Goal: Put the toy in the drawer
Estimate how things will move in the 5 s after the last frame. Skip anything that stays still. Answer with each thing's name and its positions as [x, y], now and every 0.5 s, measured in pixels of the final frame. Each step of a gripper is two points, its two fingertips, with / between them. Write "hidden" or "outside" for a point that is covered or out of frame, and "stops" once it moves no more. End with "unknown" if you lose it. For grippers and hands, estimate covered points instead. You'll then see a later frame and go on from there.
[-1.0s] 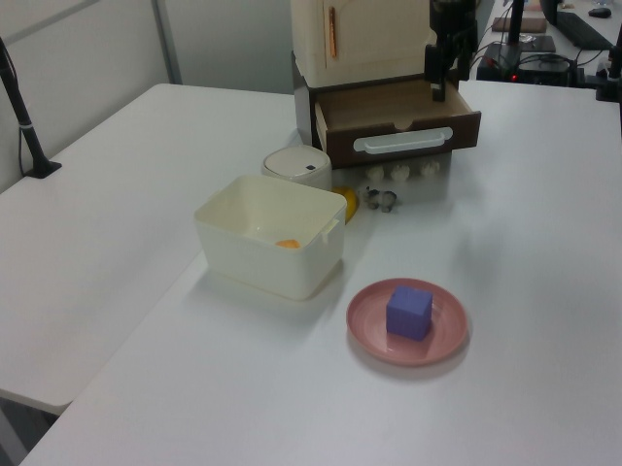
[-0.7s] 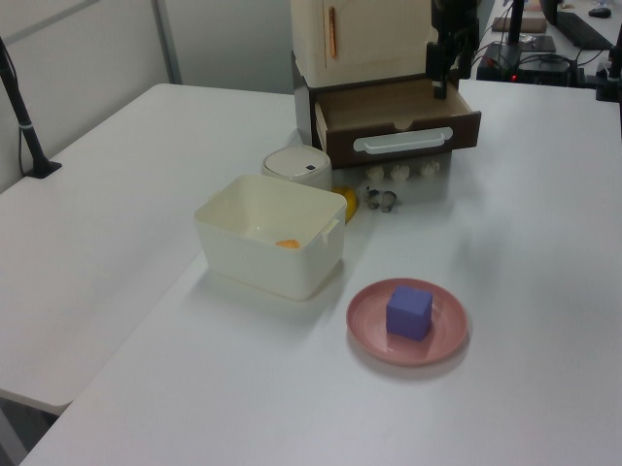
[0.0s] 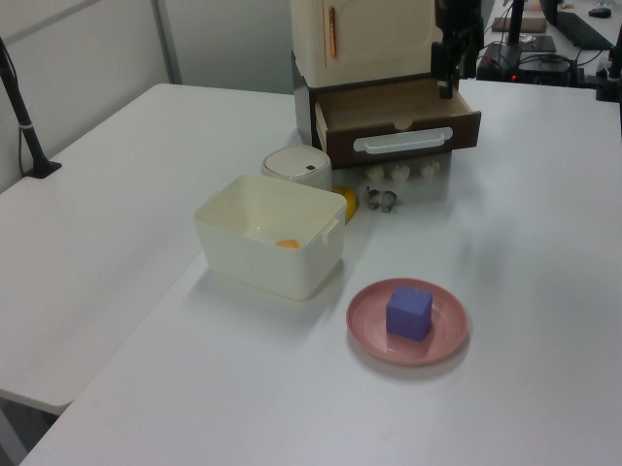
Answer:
gripper: [469, 79]/[446, 98] [468, 79]/[446, 97] [471, 72]/[448, 90] [471, 68]/[447, 86] [472, 64]/[450, 81] [469, 64]/[448, 81] [464, 84]/[444, 103] [452, 124]/[425, 145] [459, 137]/[429, 158] [444, 182]/[412, 200] [417, 181]/[384, 194]

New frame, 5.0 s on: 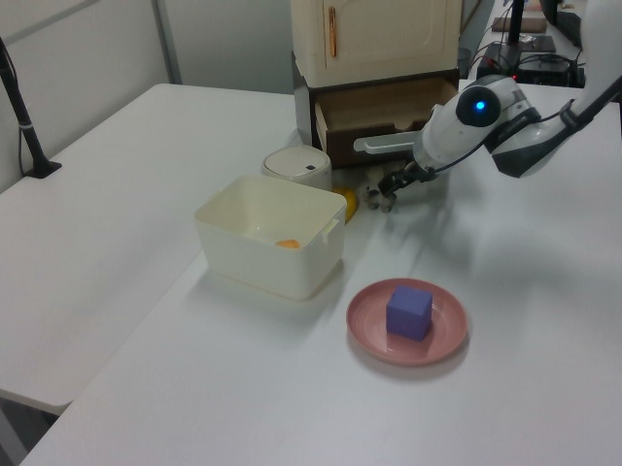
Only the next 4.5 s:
gray toy animal: [381, 199] [381, 199] [368, 209] [365, 205] [357, 174] [351, 146] [369, 113] [394, 99] [408, 116] [413, 123]
gripper: [418, 180]/[385, 193] [399, 189]/[367, 202] [379, 201]/[367, 207] [379, 217]/[367, 224] [369, 170]/[355, 170] [364, 155]/[351, 157] [386, 102]/[374, 103] [410, 92]/[399, 95] [423, 111]/[402, 119] [440, 92]/[413, 104]

